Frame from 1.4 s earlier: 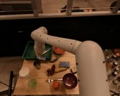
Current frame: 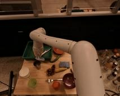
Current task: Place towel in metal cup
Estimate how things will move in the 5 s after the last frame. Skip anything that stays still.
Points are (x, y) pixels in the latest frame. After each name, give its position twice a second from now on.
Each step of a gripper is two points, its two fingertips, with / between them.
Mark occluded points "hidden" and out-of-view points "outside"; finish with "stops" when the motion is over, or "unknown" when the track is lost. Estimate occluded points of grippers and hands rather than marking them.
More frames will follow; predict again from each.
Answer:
light blue towel: (39, 58) (39, 58) (39, 58) (37, 60) (37, 62) (37, 63) (37, 64) stops
robot's right gripper: (38, 58)/(38, 58) (38, 58)/(38, 58) (38, 58)/(38, 58) (36, 60)/(35, 60) (36, 62)/(35, 63) (38, 63)/(33, 64) (42, 63)/(29, 65) (43, 63)/(29, 65) (43, 61)/(29, 64) stops

